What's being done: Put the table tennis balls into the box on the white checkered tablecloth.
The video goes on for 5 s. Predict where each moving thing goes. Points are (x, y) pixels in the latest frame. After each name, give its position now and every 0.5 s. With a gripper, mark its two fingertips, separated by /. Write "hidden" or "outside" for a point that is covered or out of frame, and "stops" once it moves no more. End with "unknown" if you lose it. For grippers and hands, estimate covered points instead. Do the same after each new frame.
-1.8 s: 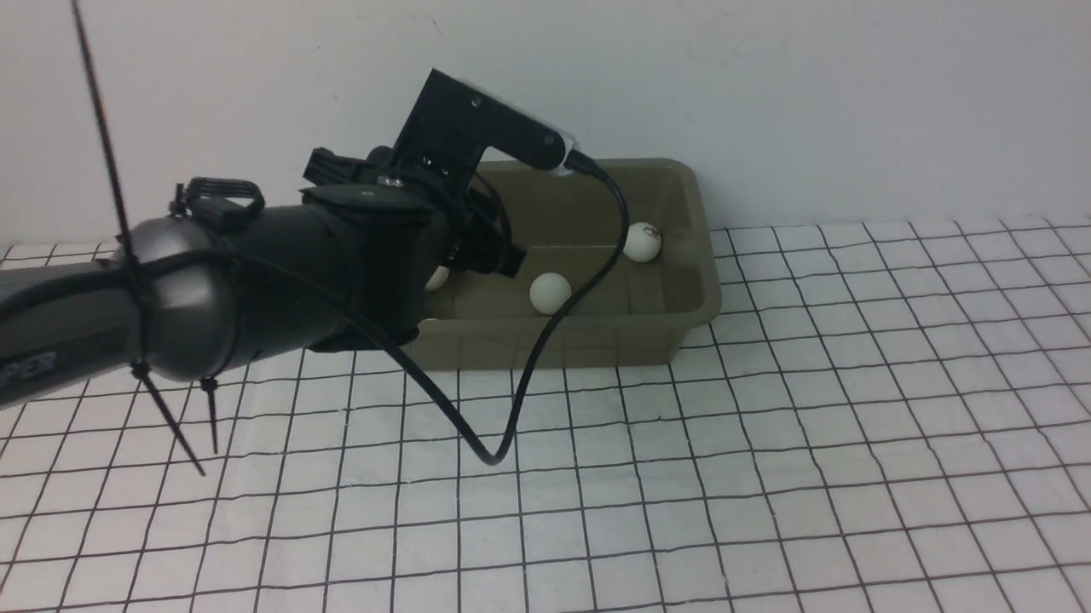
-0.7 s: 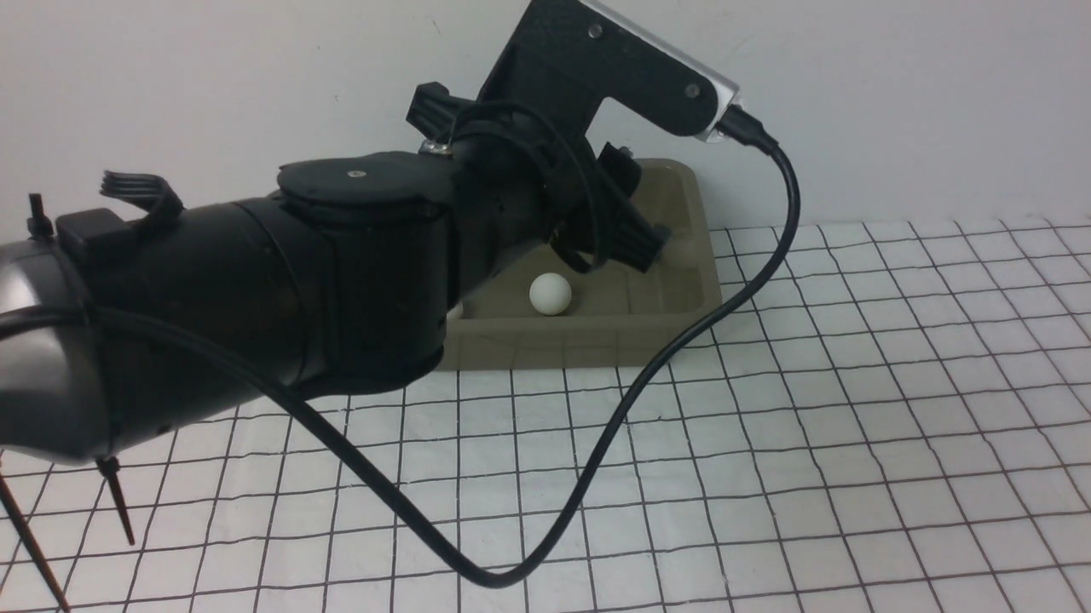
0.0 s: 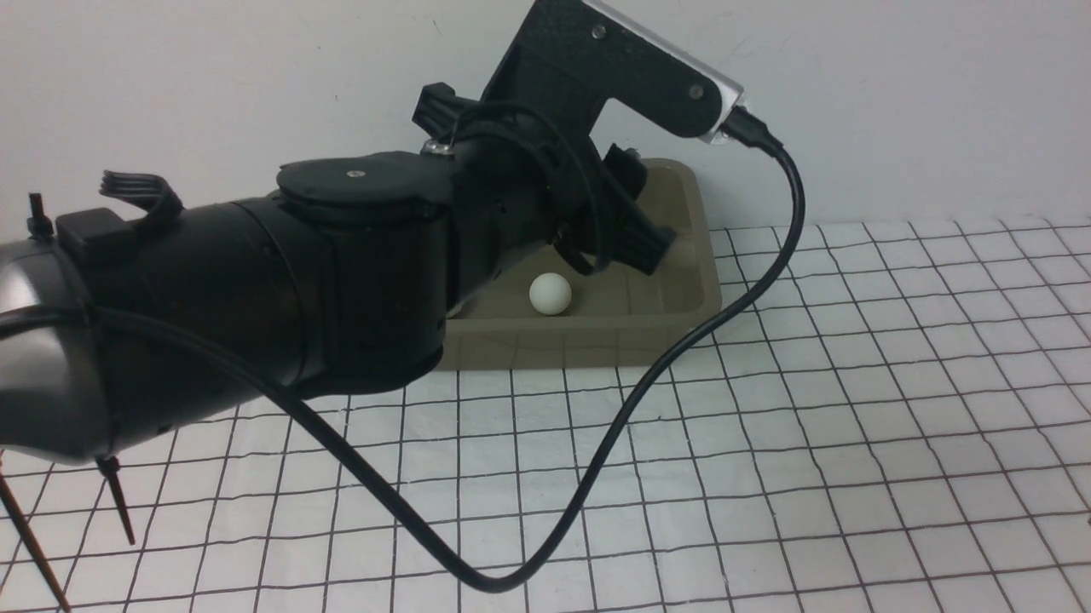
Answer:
robot's left gripper: (577, 126)/(627, 156) (609, 132)/(657, 163) (618, 133)/(666, 166) (636, 137)/(685, 171) (676, 148)/(724, 184) (674, 113)/(724, 151) outside outside/(395, 9) (355, 333)/(395, 367) (64, 306)/(128, 346) outside/(60, 589)
robot's right gripper: outside (1081, 533)/(1081, 533) (1064, 573)/(1064, 573) (1077, 595)/(1077, 595) (1075, 597)/(1075, 597) (1075, 597)/(1075, 597) (1075, 598)/(1075, 598) (1074, 598)/(1074, 598) (1074, 598)/(1074, 598) outside outside

